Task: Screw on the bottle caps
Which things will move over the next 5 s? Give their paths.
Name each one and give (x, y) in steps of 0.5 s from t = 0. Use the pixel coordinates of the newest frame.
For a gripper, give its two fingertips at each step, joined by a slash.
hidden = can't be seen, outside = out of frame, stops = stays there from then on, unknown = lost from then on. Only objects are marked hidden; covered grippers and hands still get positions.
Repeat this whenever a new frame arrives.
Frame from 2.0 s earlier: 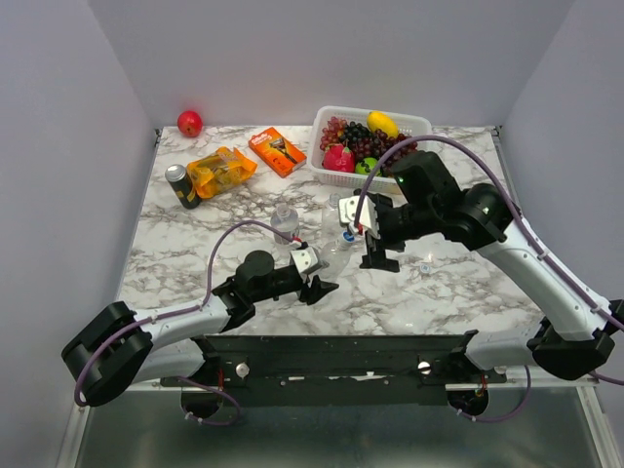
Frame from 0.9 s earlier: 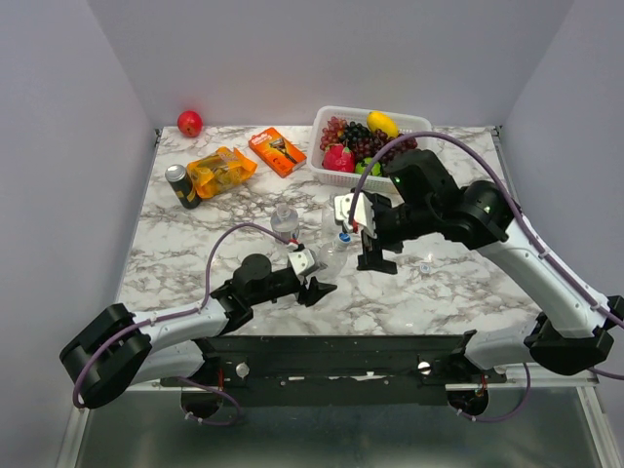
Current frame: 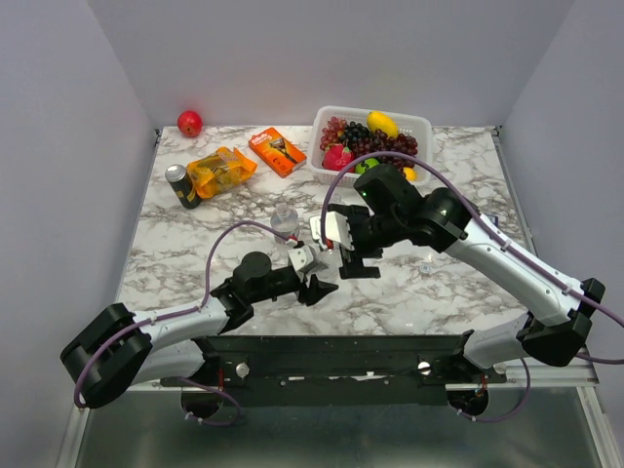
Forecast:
clear plastic bottle: (327, 261) (325, 259) (321, 254) (326, 254) (327, 256) (325, 253) (321, 246) (326, 249) (326, 245) (316, 233) (320, 235)
blue bottle cap: hidden hidden (331, 223) (336, 227) hidden (333, 226) hidden (339, 223) (337, 218) (325, 206) (330, 210)
robot's left gripper: (330, 266)/(339, 285) (328, 267)/(337, 285) (325, 260)/(334, 277) (327, 260)/(336, 279) (330, 263)/(338, 281) (328, 263)/(336, 280) (319, 248)/(329, 264) (325, 258)/(334, 276) (331, 258)/(339, 276) (322, 250)/(332, 267) (319, 247)/(328, 263)
robot's right gripper: (345, 273)/(337, 234) (346, 272)/(340, 233) (360, 283)/(353, 245) (350, 240)/(355, 201) (340, 264)/(333, 225) (343, 267)/(337, 227) (371, 296)/(366, 259) (343, 243)/(343, 200) (338, 260)/(332, 220) (350, 269)/(346, 231) (356, 245)/(358, 204)

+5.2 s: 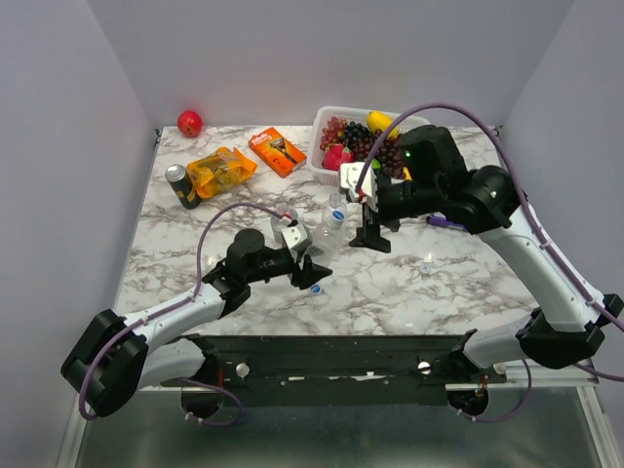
clear plastic bottle: (326, 240) (328, 247) (328, 252) (332, 254) (329, 264) (329, 265) (329, 265) (329, 260) (329, 253) (329, 248) (330, 244)
blue bottle cap: (337, 215) hidden hidden hidden (358, 255) (357, 255) (356, 256) (353, 250) hidden hidden hidden
robot's left gripper: (325, 253)/(333, 270) (330, 256)/(337, 275) (327, 261)/(335, 277) (324, 260)/(330, 279) (317, 264)/(322, 286) (319, 265)/(323, 287) (320, 262)/(324, 284) (319, 261)/(324, 283) (317, 259)/(325, 279) (316, 251)/(327, 269) (317, 245)/(332, 269)
robot's right gripper: (350, 242)/(349, 199) (344, 262)/(335, 222) (345, 261)/(342, 222) (363, 262)/(363, 225) (374, 267)/(364, 228) (367, 270)/(355, 241) (364, 270)/(354, 249) (358, 261)/(353, 248) (347, 245)/(347, 235) (336, 238)/(338, 226) (335, 228)/(337, 220)

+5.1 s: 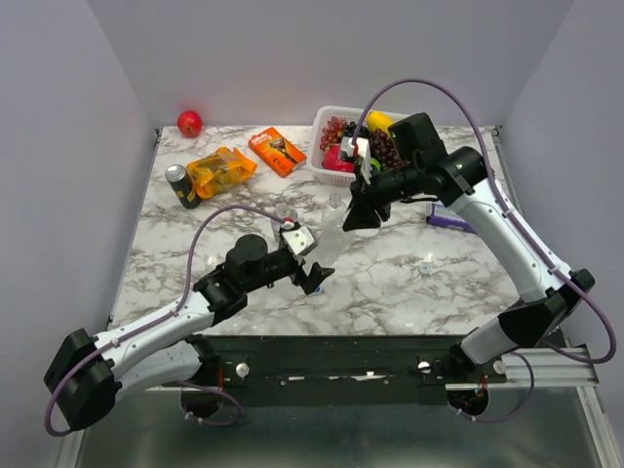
clear plastic bottle: (331, 243) (357, 226) (383, 210) (389, 206) stops
clear plastic bottle: (333, 219) (333, 219) (333, 219) (333, 219) (333, 219) (333, 219) (333, 219) (334, 215) (333, 208) (331, 208) (291, 187)
robot's left gripper: (316, 239)/(335, 269) (296, 229)/(316, 256) (296, 219)/(316, 247) (297, 219)/(317, 247) (298, 220)/(318, 247) (281, 189)/(306, 215) (275, 191)/(300, 217) (295, 196)/(315, 225) (316, 203)/(332, 234) (324, 210)/(335, 235) (296, 193)/(310, 213)
robot's right gripper: (344, 226)/(347, 216) (387, 213)/(390, 203) (387, 196)/(391, 186) (386, 195)/(395, 180) (383, 189)/(397, 166) (342, 203)/(348, 171) (330, 205)/(333, 184) (332, 198)/(334, 190) (334, 184)/(336, 175) (334, 187)/(335, 178) (351, 174)/(359, 151)

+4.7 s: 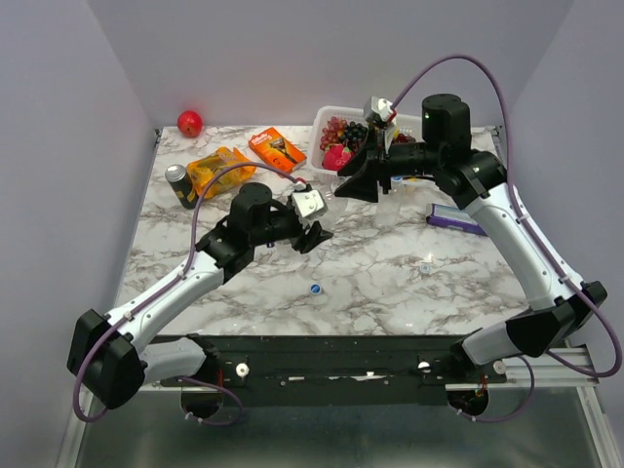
clear plastic bottle: (331, 208) (265, 179) (211, 172) (208, 175) (208, 177) (249, 190) (318, 265) stops
blue bottle cap: (316, 290) (316, 290) (316, 290) hidden hidden hidden (350, 218) (333, 245) (331, 245) (327, 248) (326, 249)
robot's left gripper: (325, 214)/(334, 234) (262, 177)/(280, 193) (219, 186)/(240, 193) (215, 189)/(236, 196) (217, 191)/(238, 198) (256, 202)/(272, 216) (322, 269)/(329, 289) (327, 267)/(334, 288) (327, 267)/(333, 289) (324, 265)/(331, 286) (324, 263)/(331, 284)
robot's right gripper: (335, 191)/(338, 173) (342, 227)/(344, 203) (325, 297)/(317, 275) (312, 295)/(305, 278) (315, 295)/(310, 284) (329, 274)/(326, 264) (346, 227)/(345, 214) (332, 254)/(329, 242) (328, 256)/(323, 244) (327, 257)/(321, 244) (337, 268)/(323, 229)

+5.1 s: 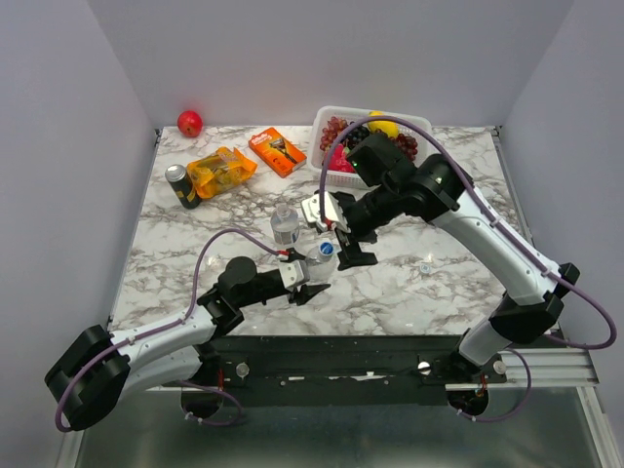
clear plastic bottle: (319, 266) (320, 267) (316, 266) (314, 263) (312, 260) (316, 254) (314, 255) (311, 250) (311, 243) (318, 248) (317, 248)
blue bottle cap: (326, 249) hidden hidden hidden hidden (330, 230) hidden hidden hidden (331, 223) hidden
robot's left gripper: (324, 263)/(331, 284) (325, 266)/(332, 287) (320, 265)/(328, 284) (318, 265)/(326, 283) (318, 257)/(327, 276) (319, 261)/(327, 280) (320, 260)/(328, 278) (316, 257)/(325, 274) (315, 253)/(324, 270) stops
robot's right gripper: (338, 268)/(323, 229) (339, 280)/(319, 242) (338, 275)/(320, 237) (342, 274)/(331, 234) (347, 279)/(340, 242) (331, 248)/(326, 205) (331, 265)/(320, 225) (335, 260)/(329, 220) (338, 251)/(336, 209) (333, 259)/(323, 218) (336, 255)/(330, 214)

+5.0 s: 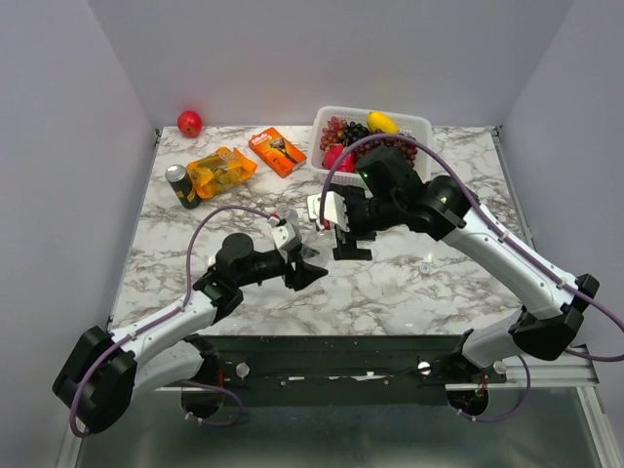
clear plastic bottle: (317, 248) (319, 251) (325, 249) (328, 252) (328, 252) (325, 247) (320, 240) (325, 243) stops
robot's left gripper: (319, 252)/(328, 268) (316, 255)/(324, 271) (320, 257)/(326, 275) (323, 256)/(328, 275) (323, 255)/(328, 274) (318, 248)/(325, 266) (303, 241)/(313, 258) (312, 254)/(320, 272) (315, 250)/(321, 269) (315, 250)/(321, 269) (311, 241)/(318, 260)
robot's right gripper: (336, 254)/(330, 214) (349, 265)/(346, 226) (365, 244)/(359, 202) (359, 254)/(348, 225) (354, 250)/(346, 232) (346, 237)/(344, 226) (340, 233)/(343, 231) (351, 218)/(350, 197) (363, 247)/(353, 219) (357, 247)/(348, 226) (346, 231)/(341, 220)

